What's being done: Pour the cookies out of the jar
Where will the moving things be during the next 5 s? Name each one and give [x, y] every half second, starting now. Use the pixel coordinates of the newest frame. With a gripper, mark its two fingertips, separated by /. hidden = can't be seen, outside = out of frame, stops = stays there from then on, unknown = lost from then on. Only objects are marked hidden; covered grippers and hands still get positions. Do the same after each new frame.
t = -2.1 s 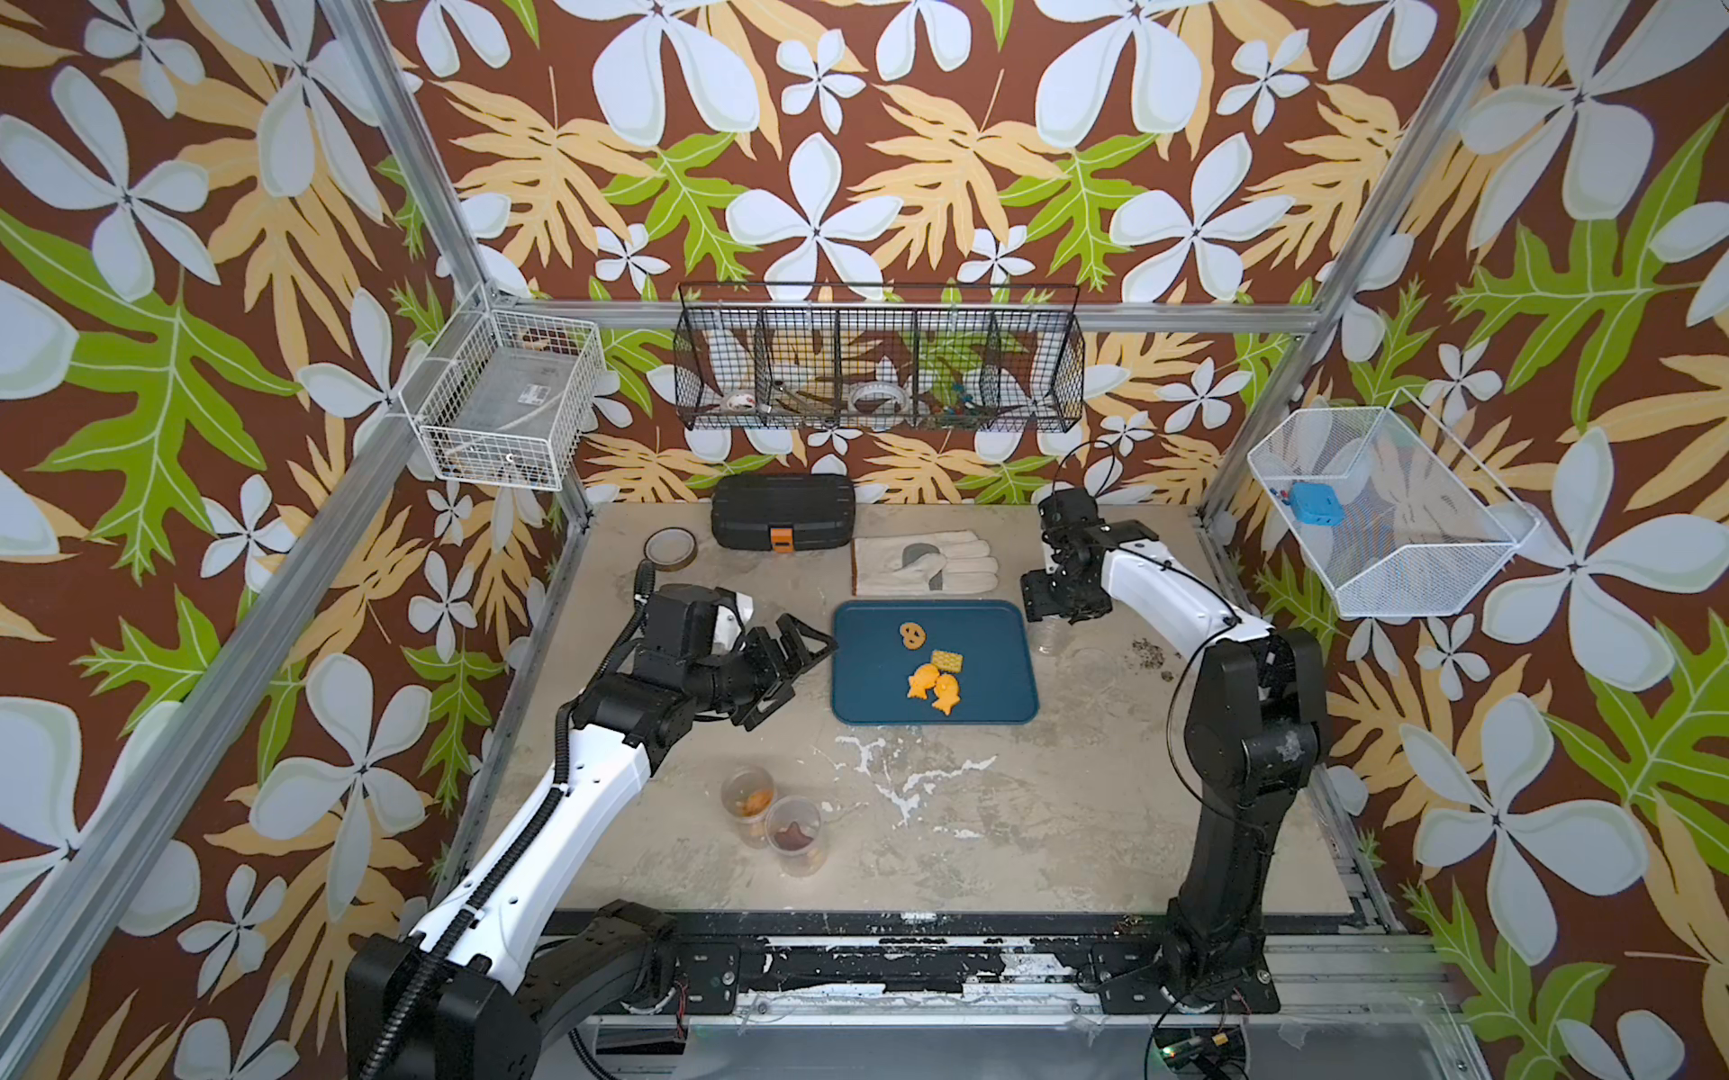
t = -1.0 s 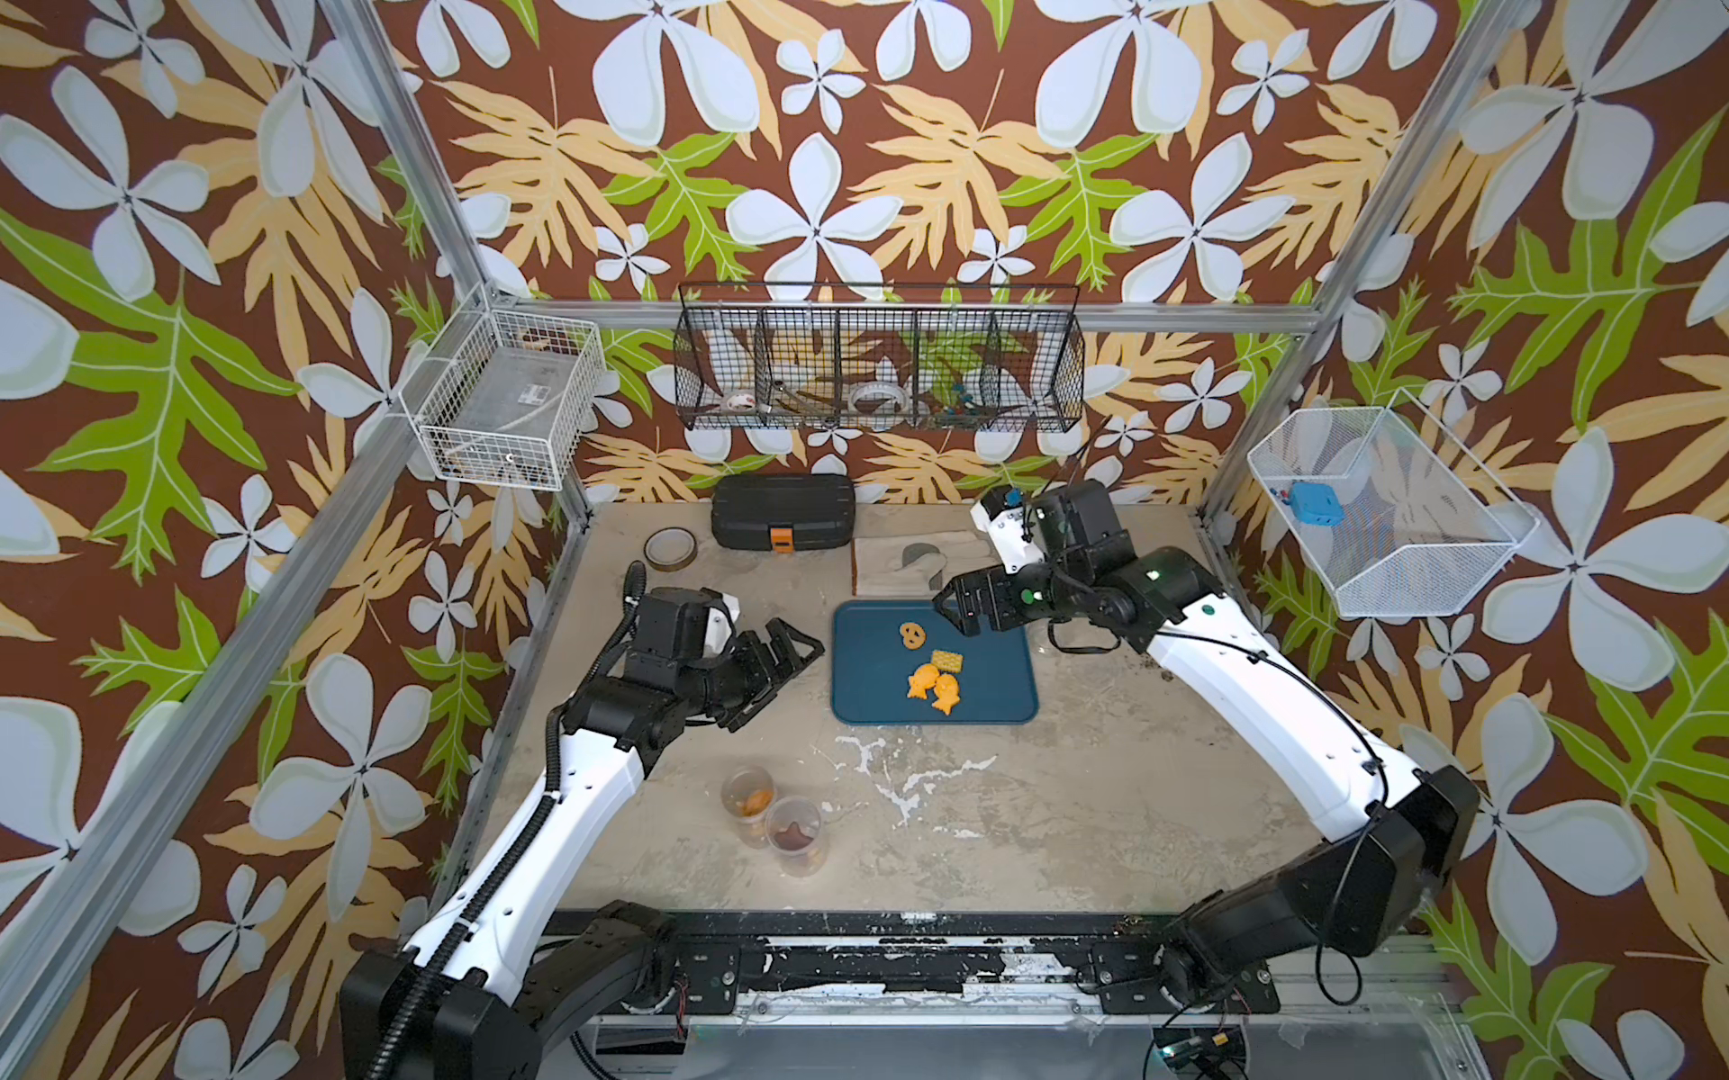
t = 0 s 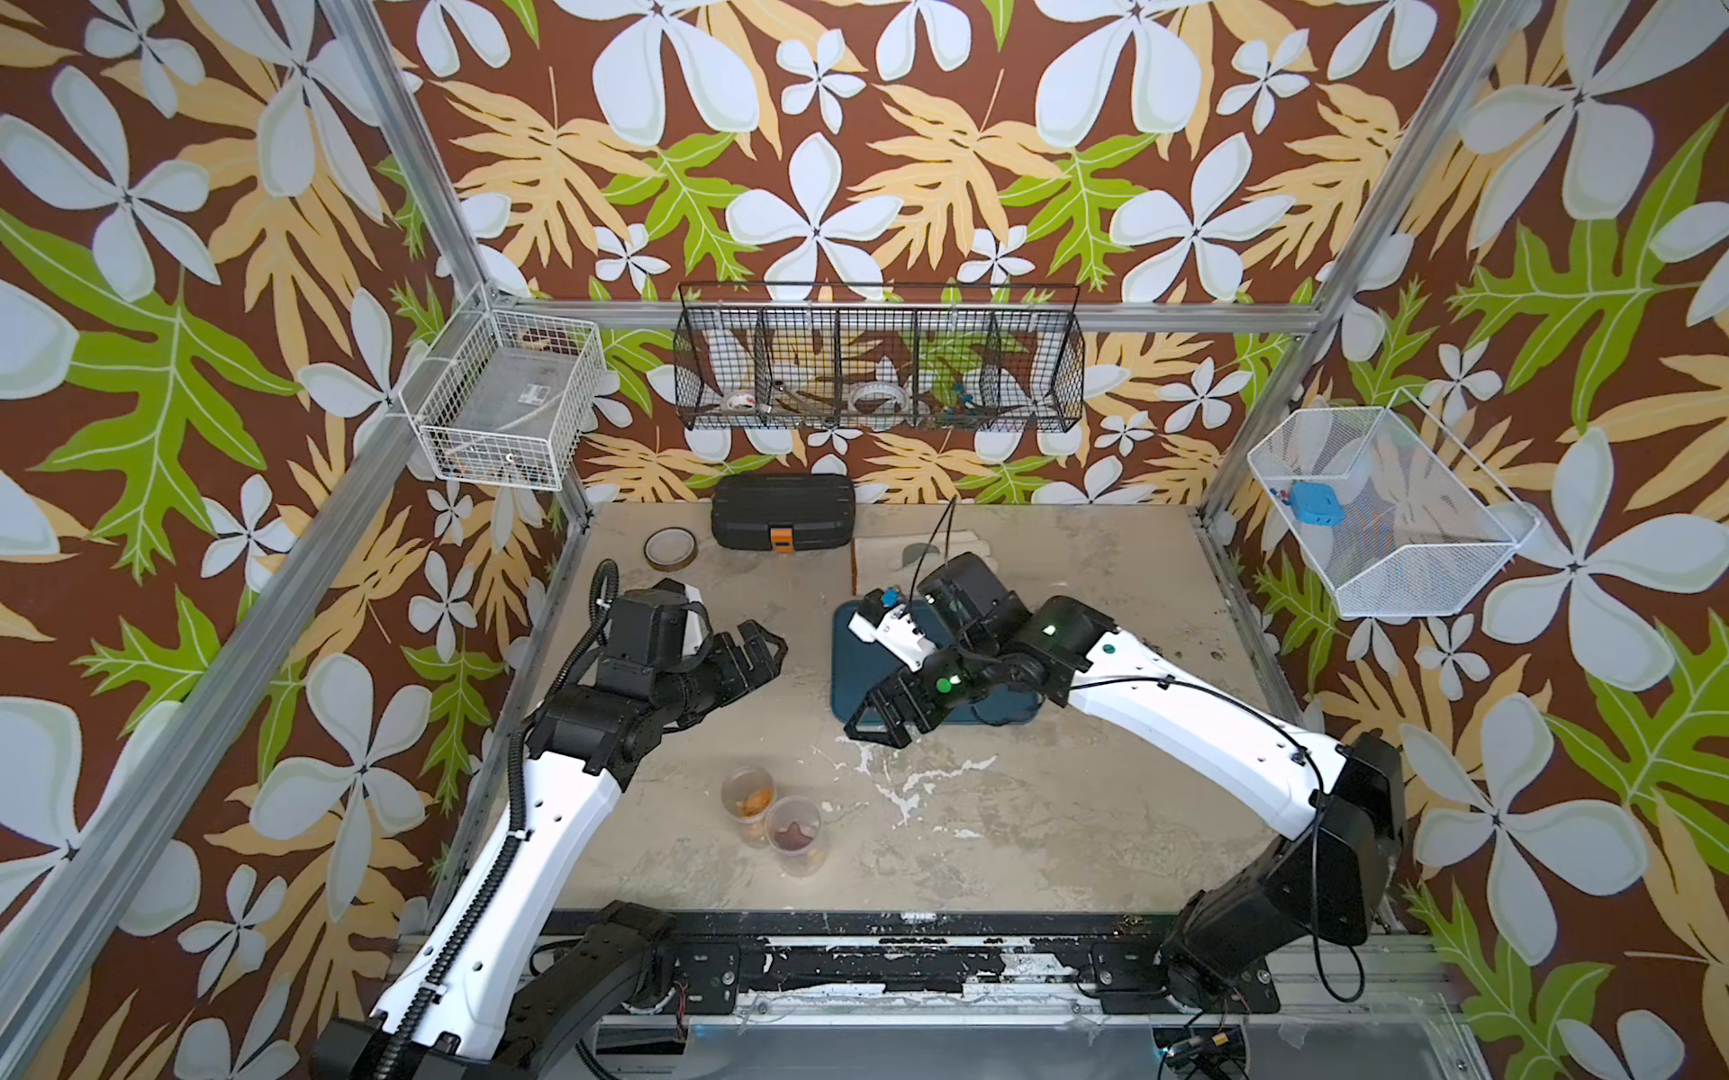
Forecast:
clear plastic jar: [797, 834] [797, 834] [797, 834] hidden hidden hidden hidden [928, 648] [925, 587] [918, 575] [910, 591]
clear jar lid: [794, 823] hidden hidden hidden hidden hidden hidden [952, 634] [967, 580] [966, 568] [960, 583]
orange and brown cookies: [794, 837] hidden hidden hidden hidden hidden hidden [914, 653] [898, 590] [888, 578] [880, 597]
robot's left gripper: [728, 682]/[786, 647] [689, 724]/[748, 679] [678, 740]/[736, 691] [673, 753]/[732, 702] [673, 755]/[732, 704] [675, 756]/[733, 705] [693, 725]/[750, 679] [794, 649]/[823, 603] [880, 614]/[873, 564] [905, 596]/[893, 544] [900, 610]/[896, 558]
robot's right gripper: [849, 732]/[887, 700] [796, 850]/[830, 783] [790, 868]/[824, 795] [783, 867]/[817, 799] [783, 849]/[814, 792] [793, 832]/[818, 787] [871, 722]/[905, 697] [970, 623]/[996, 634] [971, 557]/[977, 574] [953, 554]/[956, 571] [950, 566]/[952, 583]

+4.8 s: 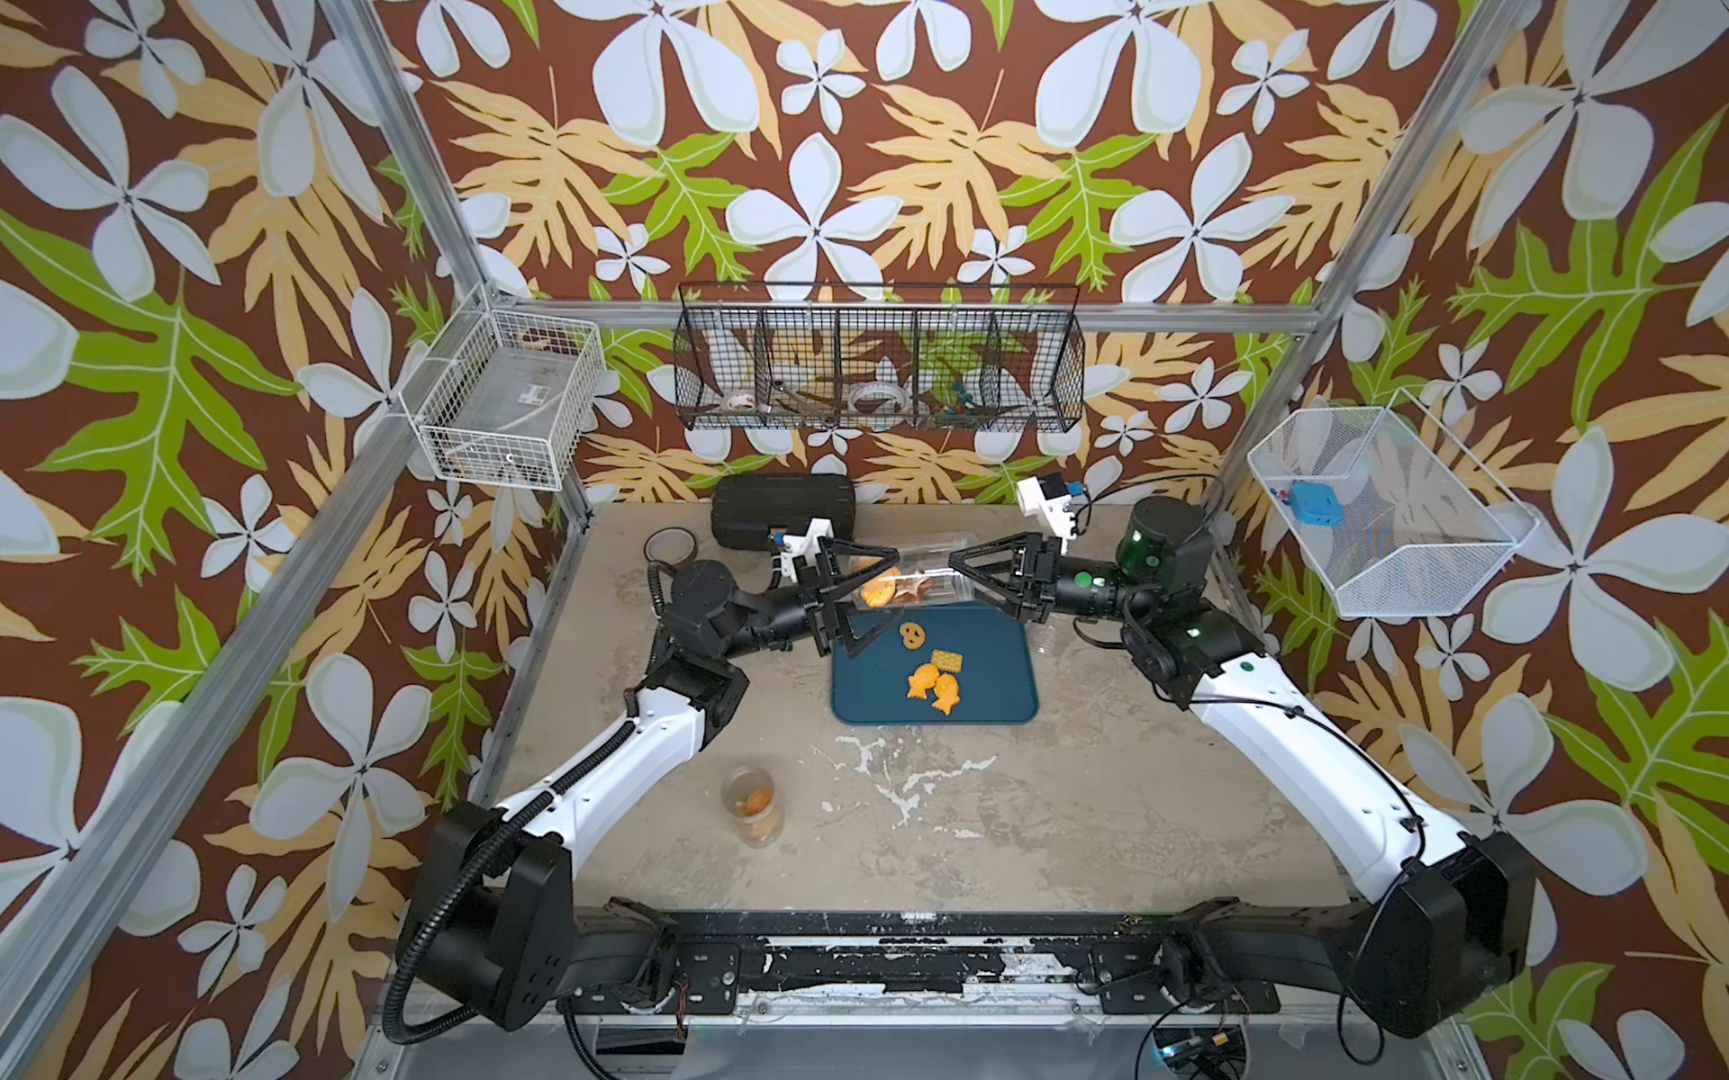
clear plastic jar: [913, 583] [902, 607] [902, 613] [899, 615] [895, 625] [892, 629] [887, 634] stops
clear jar lid: [964, 575] [951, 599] [951, 605] [947, 608] [943, 619] stops
orange and brown cookies: [883, 589] [873, 613] [870, 618] [866, 623] [862, 631] [862, 634] stops
robot's left gripper: [902, 607]/[896, 556] [900, 612]/[896, 562] [898, 613]/[894, 575] [892, 615]/[888, 581] [888, 624]/[887, 593] [887, 626]/[885, 595] [882, 629]/[879, 599] [878, 646]/[877, 613] [875, 638]/[873, 603] stops
robot's right gripper: [951, 560]/[953, 577] [940, 583]/[942, 599] [938, 585]/[941, 600] [938, 585]/[944, 606] [928, 598]/[933, 618] [928, 603]/[931, 621] [927, 608]/[930, 621] [932, 628]/[934, 609] [926, 629]/[932, 582] [934, 614]/[941, 637] [925, 615]/[929, 641]

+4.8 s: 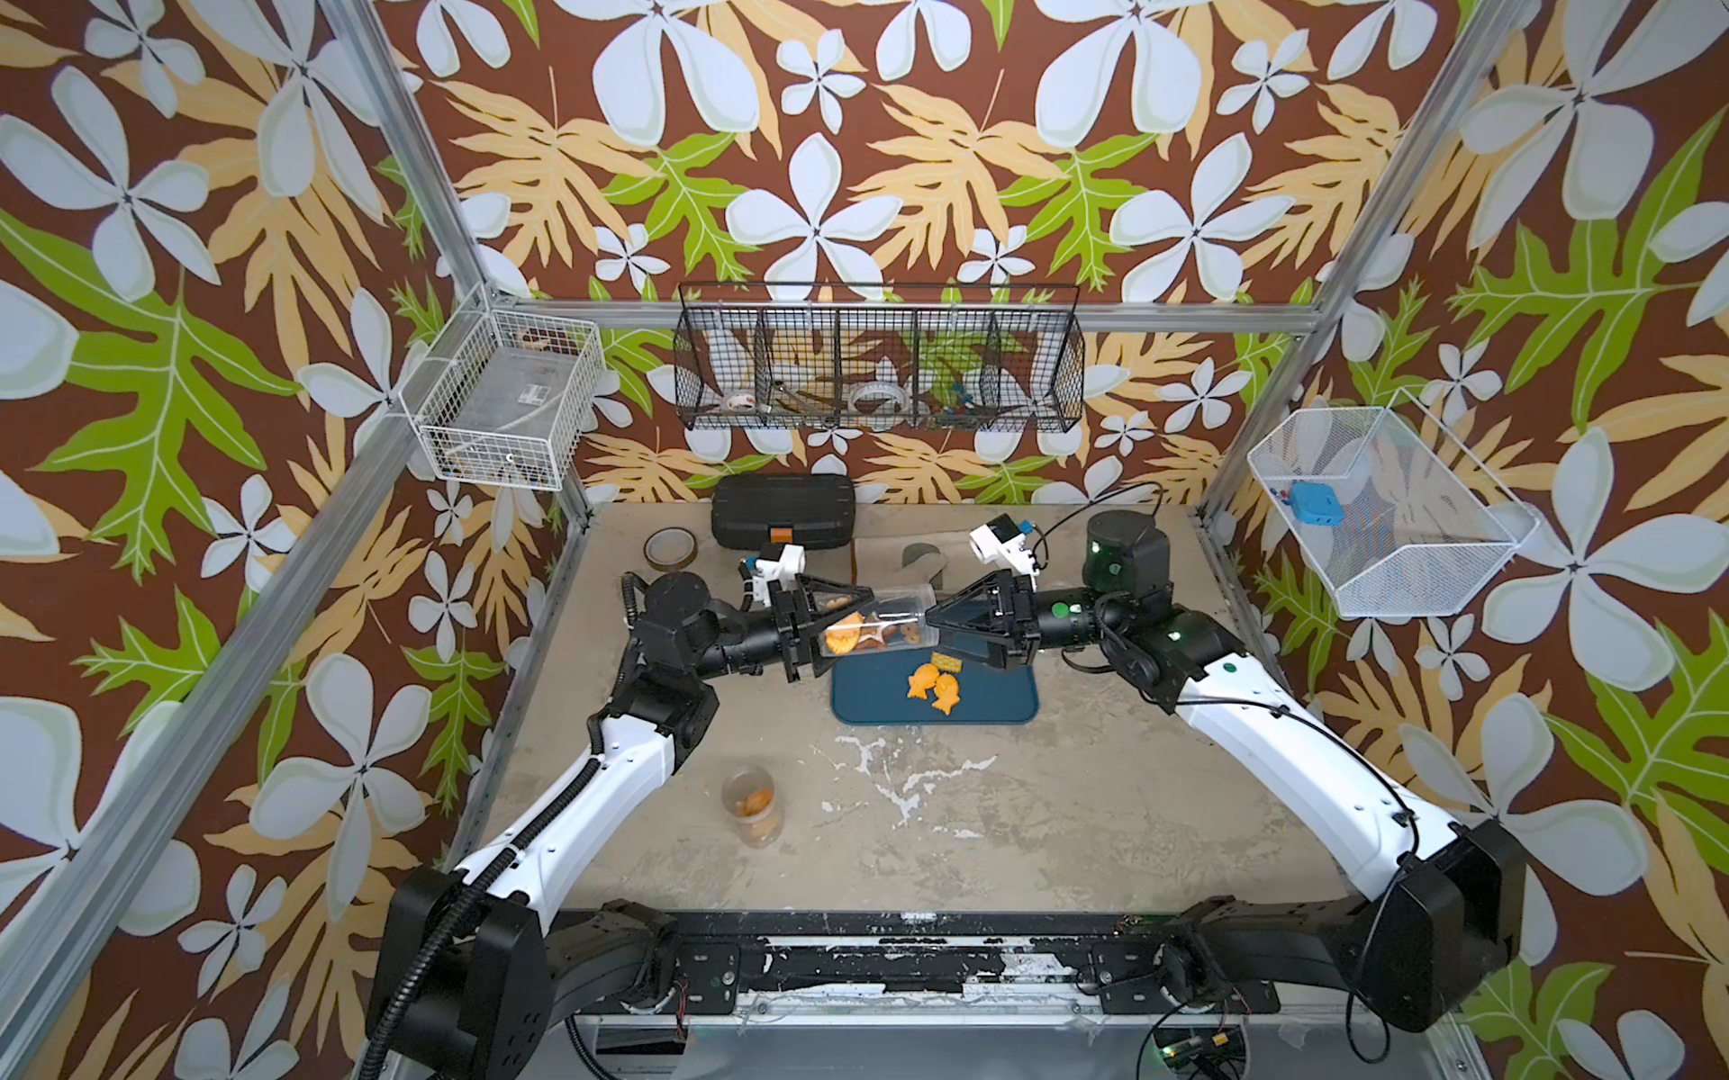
clear jar lid: [932, 624] [932, 624] [932, 624] [932, 624] [930, 616] [931, 612] [932, 626] [934, 629] [938, 627] [943, 624] [983, 624]
robot's right gripper: [927, 618]/[932, 644] [922, 611]/[926, 638] [922, 607]/[924, 633] [922, 610]/[922, 635] [922, 615]/[923, 633] [926, 617]/[926, 610] [927, 651]/[930, 606] [918, 652]/[927, 597] [943, 649]/[952, 602] [950, 630]/[966, 583] [996, 651]/[1029, 622]

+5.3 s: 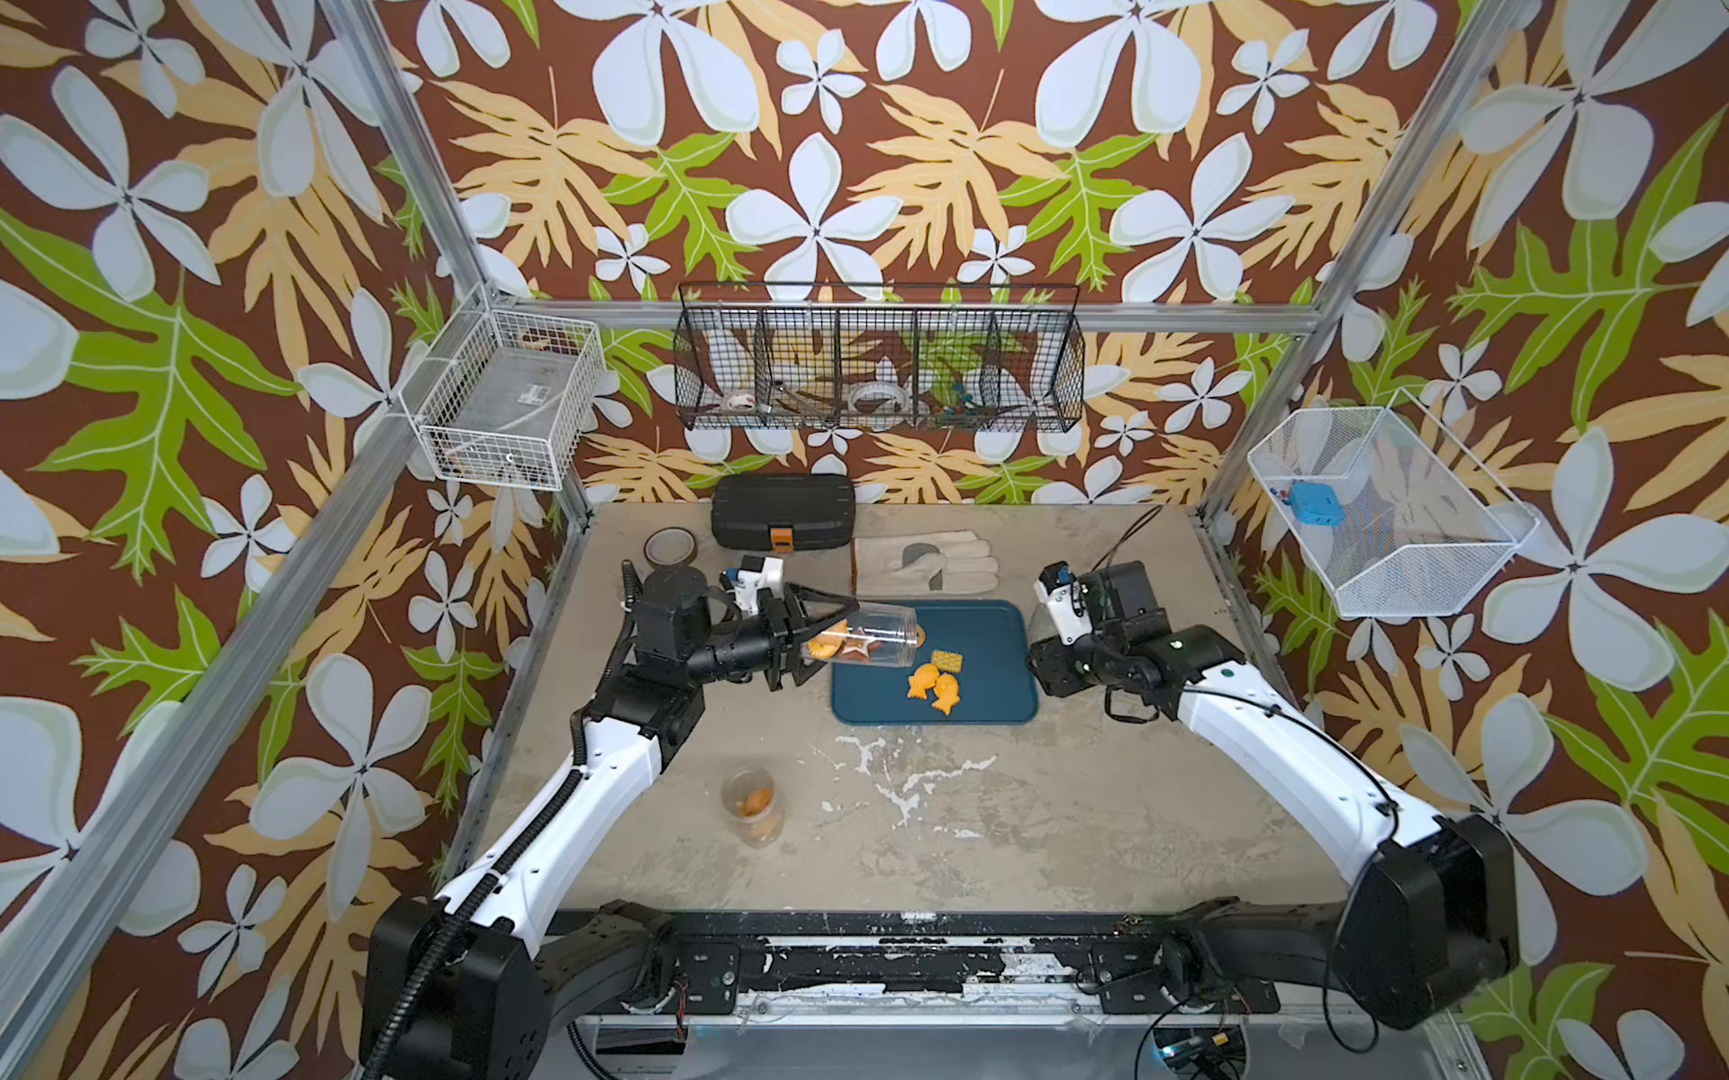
clear plastic jar: [862, 637] [856, 651] [856, 656] [856, 662] [860, 648] [867, 637] [876, 652] [881, 661] stops
orange and brown cookies: [832, 643] [832, 659] [832, 661] [832, 670] [836, 656] [843, 645] [857, 657] [862, 661] [862, 661] [862, 666] [869, 673]
robot's left gripper: [850, 638]/[856, 605] [845, 655]/[852, 622] [845, 657]/[852, 625] [845, 663]/[851, 630] [848, 656]/[854, 624] [855, 644]/[863, 612] [869, 657]/[879, 626] [872, 663]/[884, 634] stops
robot's right gripper: [1028, 663]/[1064, 650] [1056, 692]/[1094, 689] [1050, 696]/[1104, 692] [1052, 673]/[1108, 670] [1020, 637]/[1066, 631] [1011, 640]/[1056, 616] [1015, 653]/[1063, 629] [1013, 655]/[1061, 635] stops

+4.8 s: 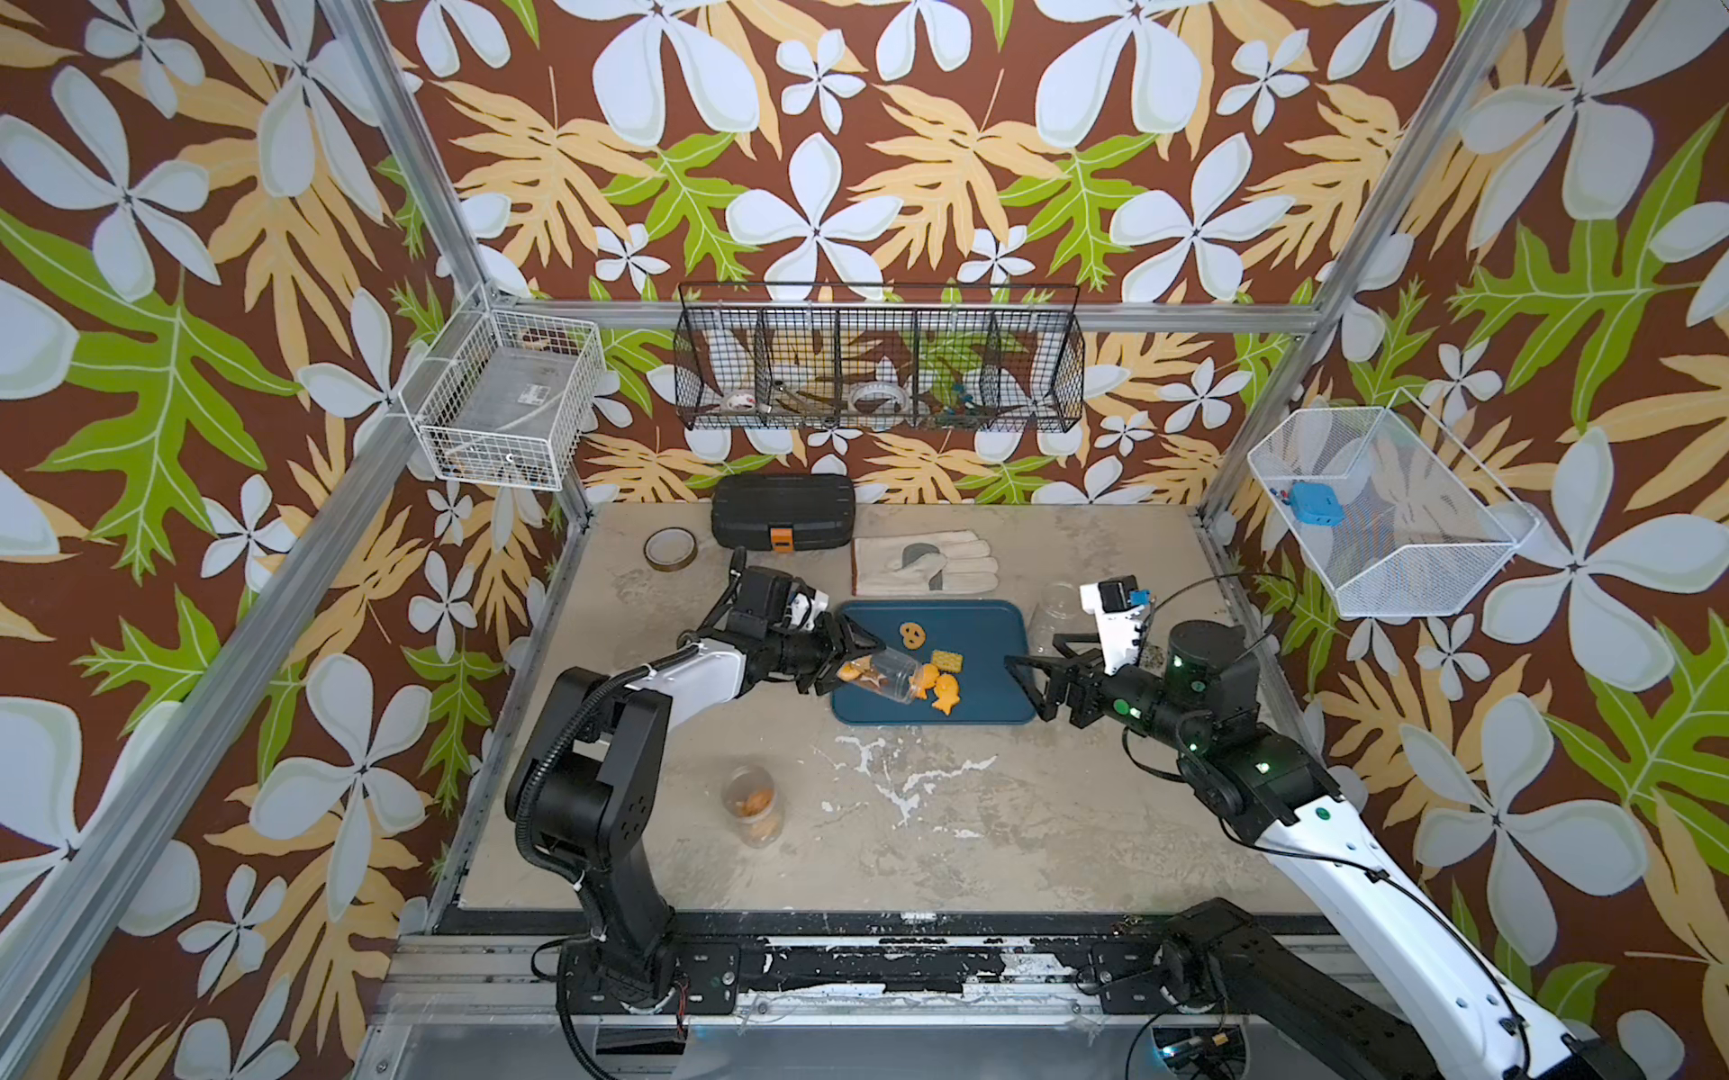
orange and brown cookies: [862, 672] [885, 674] [910, 690] stops
robot's left gripper: [865, 671]/[885, 646] [866, 661]/[884, 635] [862, 667]/[880, 640] [861, 669]/[879, 643] [859, 667]/[878, 641] [856, 666]/[876, 641] [845, 659]/[871, 638] stops
robot's right gripper: [1006, 660]/[1052, 640] [1003, 662]/[1048, 643] [998, 662]/[1043, 643] [994, 667]/[1038, 647] [993, 667]/[1037, 647] [993, 667]/[1037, 647] [990, 667]/[1034, 649] [989, 665]/[1033, 646] [989, 663]/[1032, 644] [988, 659]/[1032, 642] [967, 635]/[1016, 633]

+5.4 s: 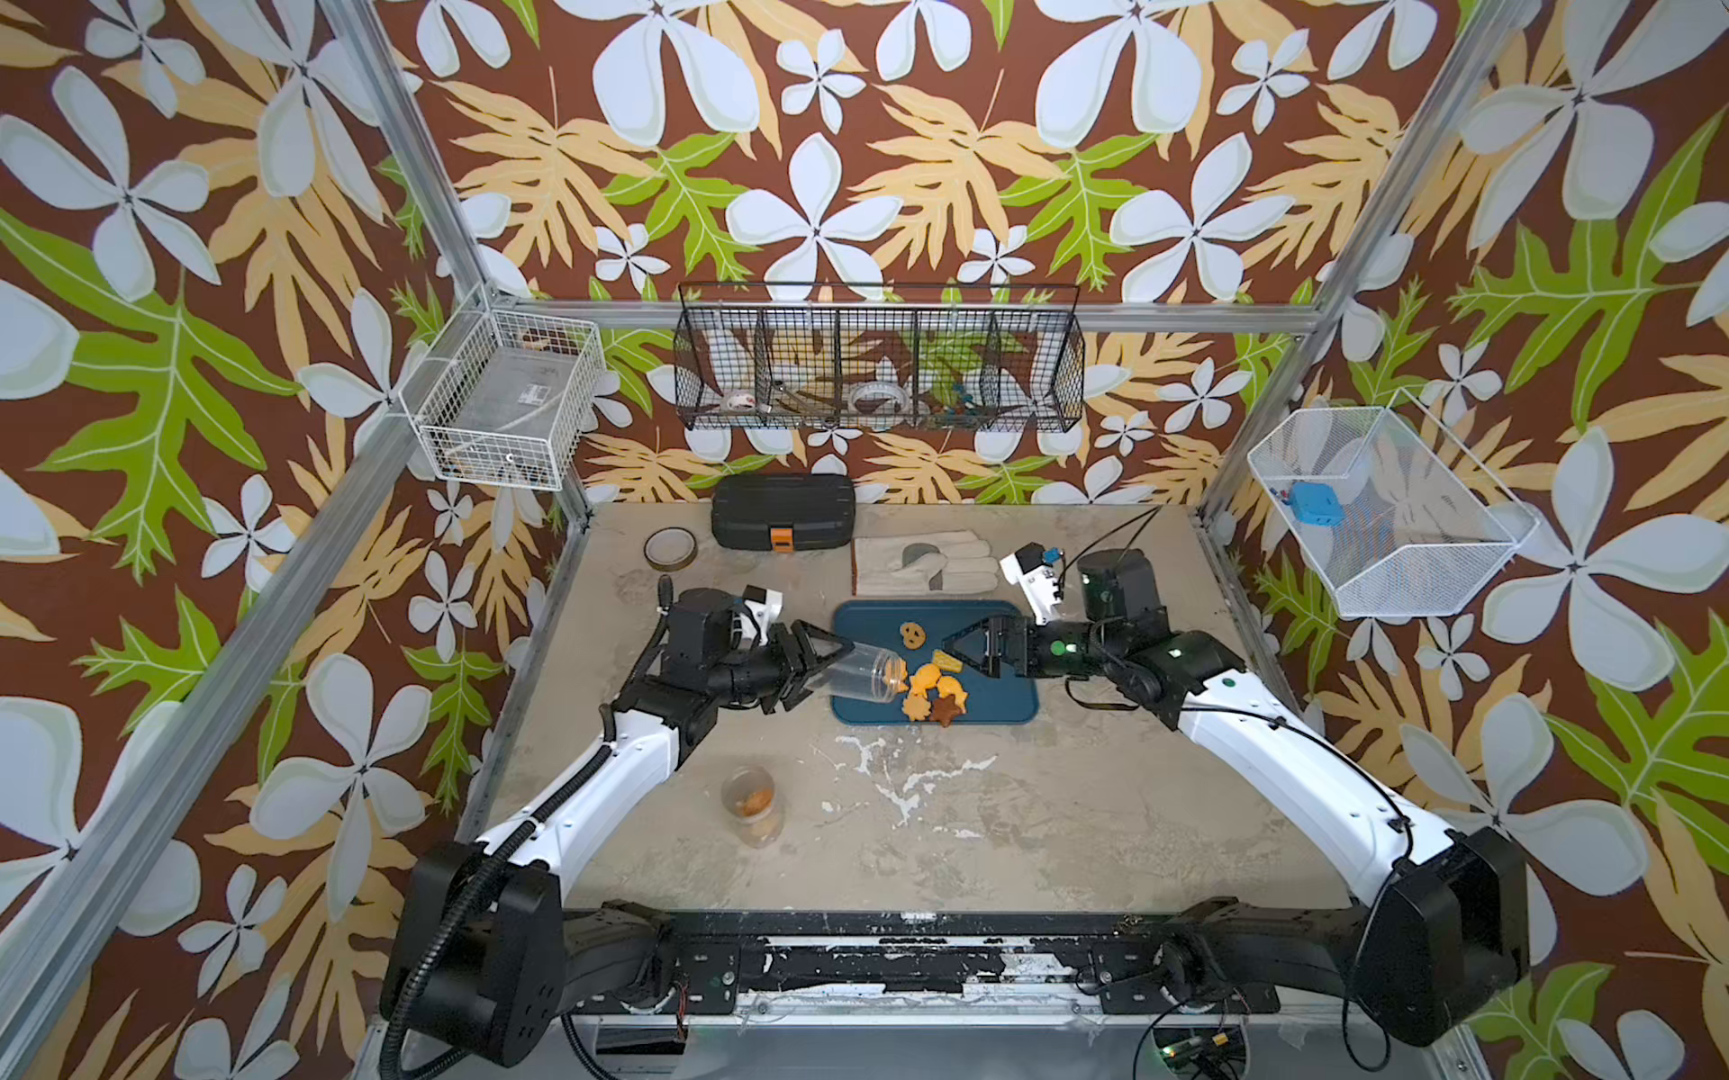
clear plastic jar: [856, 672] [858, 665] [859, 658] [859, 654] [864, 653] [873, 655] [882, 657] [889, 659] stops
robot's left gripper: [834, 671]/[851, 645] [842, 674]/[847, 643] [847, 664]/[848, 633] [853, 661]/[852, 630] [860, 661]/[859, 631] [868, 662]/[866, 631] [885, 664]/[882, 633] [888, 664]/[885, 632] [888, 666]/[886, 632] [889, 674]/[884, 623] [883, 684]/[881, 634]
robot's right gripper: [944, 645]/[984, 647] [935, 650]/[967, 657] [930, 655]/[952, 667] [913, 661]/[931, 671] stops

